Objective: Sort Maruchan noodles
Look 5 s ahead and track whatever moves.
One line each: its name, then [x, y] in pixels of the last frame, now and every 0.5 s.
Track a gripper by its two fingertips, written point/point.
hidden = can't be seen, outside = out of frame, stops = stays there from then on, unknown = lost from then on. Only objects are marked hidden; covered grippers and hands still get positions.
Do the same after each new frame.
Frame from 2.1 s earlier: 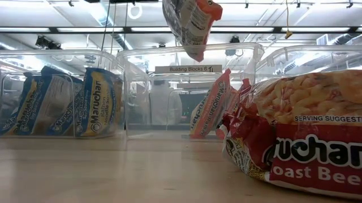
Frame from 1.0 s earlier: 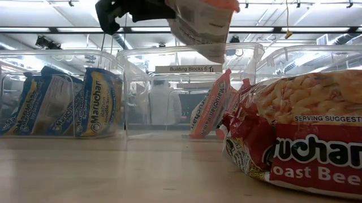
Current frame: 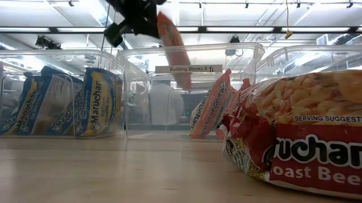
orange Maruchan ramen packet: [174, 51] [178, 67] [182, 83] [186, 100] [192, 101] [195, 105] stops
clear plastic bin with label: [190, 92] [193, 93] [195, 93] stops
clear plastic bin of blue ramen packets: [59, 94] [61, 94] [64, 94] stops
robot's left gripper: [168, 37]/[167, 38] [174, 71]/[173, 71] [180, 69]/[179, 70] [184, 83]/[183, 83] [194, 81]/[194, 81] [206, 76]/[200, 80] [205, 66]/[194, 72] [174, 11]/[166, 14] outside outside outside
robot's right gripper: outside outside outside outside outside outside [246, 6]/[253, 12] [272, 77]/[282, 76] [290, 107]/[301, 105] [293, 120]/[308, 120] [260, 110]/[271, 113]

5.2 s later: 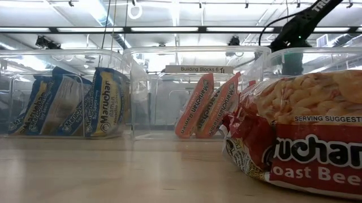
orange Maruchan ramen packet: hidden hidden hidden hidden hidden hidden [242, 97] [243, 81] [238, 44] [220, 29] [195, 34]
robot's right gripper: [280, 114]/[293, 114] [277, 128]/[290, 129] [261, 117]/[269, 116] [269, 130]/[272, 124] [270, 131]/[273, 127] [269, 128]/[269, 127] [261, 94]/[262, 94] [249, 67]/[250, 67] [235, 24]/[236, 24] outside outside

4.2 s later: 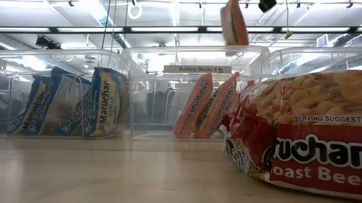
orange Maruchan ramen packet: [234, 26] [210, 31] [186, 36] [173, 52] [167, 76] [162, 93] [165, 103] stops
robot's right gripper: [226, 4]/[226, 4] outside [180, 1]/[180, 1] [165, 25]/[165, 25] [162, 48]/[162, 49] [167, 66]/[169, 67] [169, 72]/[174, 75] [182, 41]/[191, 48] [213, 44]/[221, 48] [247, 78]/[256, 78] [252, 107]/[260, 108]

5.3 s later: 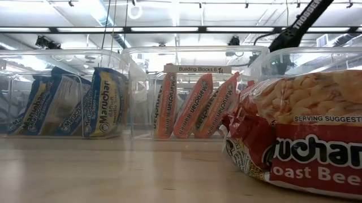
dark red Maruchan ramen packet: hidden hidden hidden hidden hidden [235, 52] [237, 48] [238, 36] [238, 21] [238, 6] [259, 0]
robot's right gripper: [250, 114]/[258, 117] [245, 126]/[252, 129] [241, 125]/[242, 126] [235, 103]/[235, 103] [237, 70]/[237, 70] [239, 44]/[239, 44] [242, 26]/[242, 26] [240, 16]/[240, 16] outside outside outside

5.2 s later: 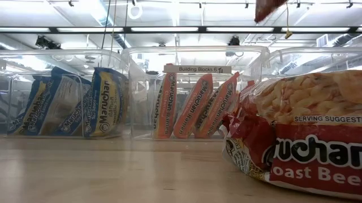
dark red Maruchan ramen packet: [273, 0] [283, 29] [285, 74] [278, 95] [272, 100] [269, 100] stops
robot's right gripper: outside outside [281, 49]/[281, 49] [277, 79]/[277, 79] [268, 76]/[271, 80] [258, 46]/[261, 52] outside outside outside outside outside

